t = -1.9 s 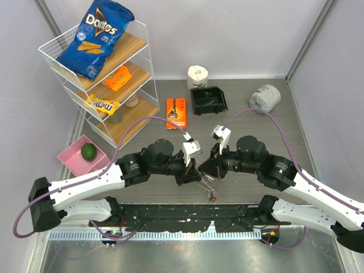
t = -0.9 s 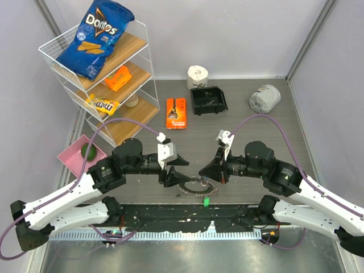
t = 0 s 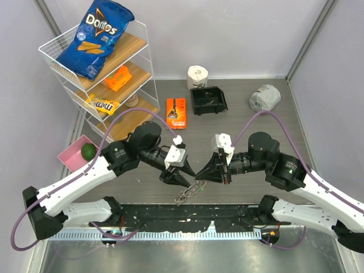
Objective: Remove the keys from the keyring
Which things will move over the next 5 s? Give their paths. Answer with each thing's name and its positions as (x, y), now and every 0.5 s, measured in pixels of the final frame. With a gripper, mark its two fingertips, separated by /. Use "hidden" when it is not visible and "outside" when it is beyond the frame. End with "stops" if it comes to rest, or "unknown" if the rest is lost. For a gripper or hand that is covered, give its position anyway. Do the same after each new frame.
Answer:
large metal keyring disc with small rings: (191, 192) (193, 189) (197, 189) (197, 189) (194, 186) (191, 186) (193, 189) (194, 188) (194, 185) (197, 185) (199, 185)
key with green tag: (201, 189) hidden hidden hidden (202, 189) hidden (200, 206) (200, 204) (201, 200) hidden (201, 201)
robot's left gripper: (194, 177)/(191, 186) (196, 178)/(193, 185) (199, 177)/(196, 183) (197, 180)/(196, 182) (196, 178)/(196, 178) (192, 173)/(192, 173) (194, 167)/(193, 176) (203, 168)/(199, 180) (201, 176)/(197, 184) (200, 176)/(200, 176) (198, 174)/(198, 174)
robot's right gripper: (196, 176)/(196, 176) (196, 176)/(196, 176) (197, 176)/(197, 176) (198, 176)/(198, 176) (199, 174)/(199, 174) (200, 172)/(200, 171) (200, 174)/(200, 174) (199, 175)/(199, 174) (200, 173)/(200, 172) (202, 171)/(202, 171) (203, 168)/(203, 168)

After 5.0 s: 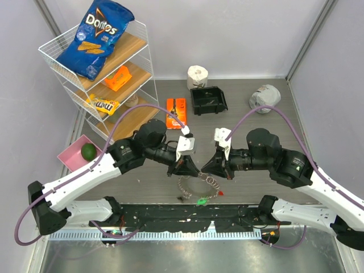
large metal keyring disc with small rings: (198, 185) (194, 182) (189, 183) (180, 203) (177, 207) (186, 205) (189, 198) (185, 188) (176, 176) (167, 165) (168, 171)
key with blue tag: hidden hidden hidden (183, 193) (184, 191) (195, 185) (201, 178) (202, 170) (196, 165) (184, 162) (182, 173)
key with green tag: (201, 201) (197, 196) (196, 202) hidden (183, 229) hidden hidden hidden hidden (175, 182) (178, 190)
robot's left gripper: (198, 175)/(198, 175) (194, 171)/(194, 171) (191, 174)/(191, 174) (184, 194)/(184, 194) (182, 194)/(182, 194) (191, 190)/(191, 190) (194, 182)/(194, 182) (191, 178)/(191, 178) (186, 158)/(186, 158) (175, 155)/(175, 155) (175, 166)/(175, 166)
robot's right gripper: (203, 169)/(203, 168) (201, 172)/(202, 167) (207, 182)/(210, 164) (200, 181)/(202, 161) (193, 202)/(192, 179) (192, 193)/(192, 171) (197, 175)/(197, 174) (203, 171)/(203, 170) (206, 168)/(206, 167) (202, 184)/(206, 167) (194, 187)/(196, 168)

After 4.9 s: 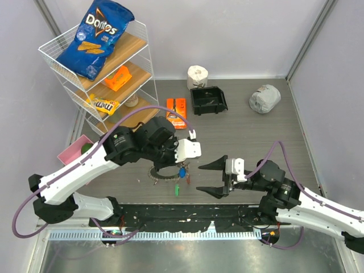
large metal keyring disc with small rings: (168, 171) (169, 171) (172, 170) (175, 169) (176, 166) (176, 165) (178, 160) stops
key with blue tag: (182, 172) (181, 175) (185, 170) (184, 171) (182, 169) (182, 167) (182, 163) (183, 162) (180, 159) stops
key with green tag: (177, 190) (180, 192) (187, 188) hidden hidden hidden hidden hidden (182, 171) (183, 173) hidden
robot's left gripper: (176, 164)/(176, 164) (175, 165)/(175, 165) (178, 162)/(178, 162) (177, 164)/(177, 164) (179, 157)/(179, 157) (180, 158)/(180, 158) (178, 151)/(178, 151) (180, 152)/(180, 152) (177, 149)/(177, 149) (179, 149)/(179, 149) (181, 151)/(181, 151)
robot's right gripper: (196, 186)/(198, 167) (190, 186)/(190, 167) (185, 182)/(186, 163) (177, 183)/(178, 169) (193, 180)/(194, 164) (182, 181)/(184, 167) (184, 189)/(187, 174) (188, 168)/(195, 150) (179, 180)/(183, 165) (186, 173)/(192, 158) (181, 170)/(186, 157)

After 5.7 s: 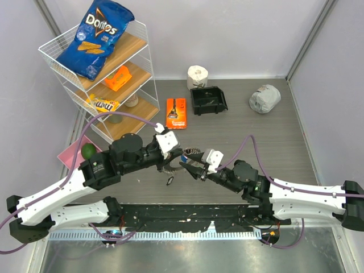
large metal keyring disc with small rings: (181, 161) (185, 164) (191, 168) (197, 172) (193, 183) (192, 190) (190, 189) (187, 190) (192, 193) (192, 185) (192, 178)
key with blue tag: (184, 159) (186, 161) (191, 163) (196, 166) (199, 173) (200, 177) (199, 176) (197, 176) (197, 175) (200, 174) (202, 173)
key with green tag: hidden (189, 173) (194, 178) (199, 183) (201, 185) (191, 191) (193, 185) (191, 184) hidden hidden (192, 184)
robot's left gripper: (182, 152)/(182, 152) (183, 153)/(183, 153) (185, 158)/(185, 158) (184, 160)/(187, 170) (179, 152)/(181, 172) (193, 169)/(189, 178) (189, 174)/(184, 184) (194, 172)/(189, 181) (193, 178)/(193, 178) (190, 176)/(190, 176) (187, 174)/(187, 174)
robot's right gripper: (181, 161)/(185, 154) (184, 157)/(184, 156) (192, 161)/(193, 160) (197, 166)/(197, 165) (199, 173)/(199, 172) (197, 177)/(197, 176) (196, 177)/(196, 176) (195, 176)/(195, 175) (195, 175)/(195, 174) (196, 171)/(196, 171) (199, 168)/(199, 168)

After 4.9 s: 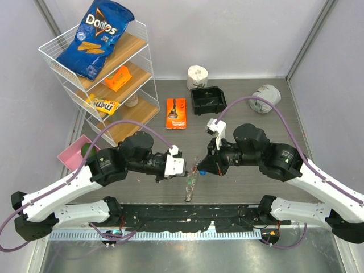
large metal keyring disc with small rings: (192, 178) (192, 179) (189, 177) (191, 181) (192, 181) (195, 181) (198, 180) (199, 171) (197, 169) (194, 175) (197, 176)
key with blue tag: (202, 172) (202, 178) (201, 179) (203, 179) (203, 179) (205, 178) (208, 177) (212, 172) (208, 171) (205, 174) (204, 172)
key with green tag: (190, 182) (200, 191) hidden hidden (199, 179) (202, 182) (209, 183) (206, 172) (203, 170) (195, 179) (192, 180)
robot's left gripper: (187, 174)/(187, 174) (189, 163)/(189, 175) (197, 170)/(194, 180) (196, 175)/(196, 178) (198, 171)/(196, 178) (199, 171)/(198, 176) (201, 172)/(201, 172) (201, 166)/(201, 166) (198, 165)/(198, 165) (193, 169)/(193, 169) (195, 169)/(195, 169)
robot's right gripper: (199, 167)/(199, 166) (198, 173)/(198, 172) (197, 174)/(198, 173) (198, 174)/(198, 174) (199, 174)/(200, 173) (201, 174)/(201, 173) (204, 172)/(204, 171) (209, 165)/(209, 164) (205, 164)/(205, 163) (201, 168)/(201, 168) (201, 165)/(201, 165)

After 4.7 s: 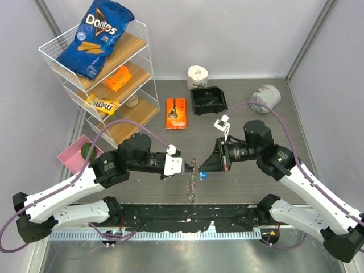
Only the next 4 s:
large metal keyring disc with small rings: (192, 179) (201, 174) (202, 173) (203, 178) (205, 173) (206, 166) (203, 170) stops
key with blue tag: (203, 175) (204, 169) (207, 168) (210, 170) (211, 169) stops
key with green tag: (191, 183) (193, 177) hidden (202, 180) hidden hidden hidden (211, 181) (210, 180)
robot's left gripper: (193, 170)/(193, 170) (197, 164)/(197, 164) (199, 161)/(199, 161) (205, 171)/(205, 171) (201, 172)/(201, 172) (196, 157)/(199, 168) (198, 157)/(199, 168) (204, 156)/(205, 167) (209, 157)/(208, 167)
robot's right gripper: (200, 168)/(201, 168) (202, 162)/(202, 162) (203, 161)/(203, 161) (207, 166)/(207, 165) (208, 161)/(209, 161) stops

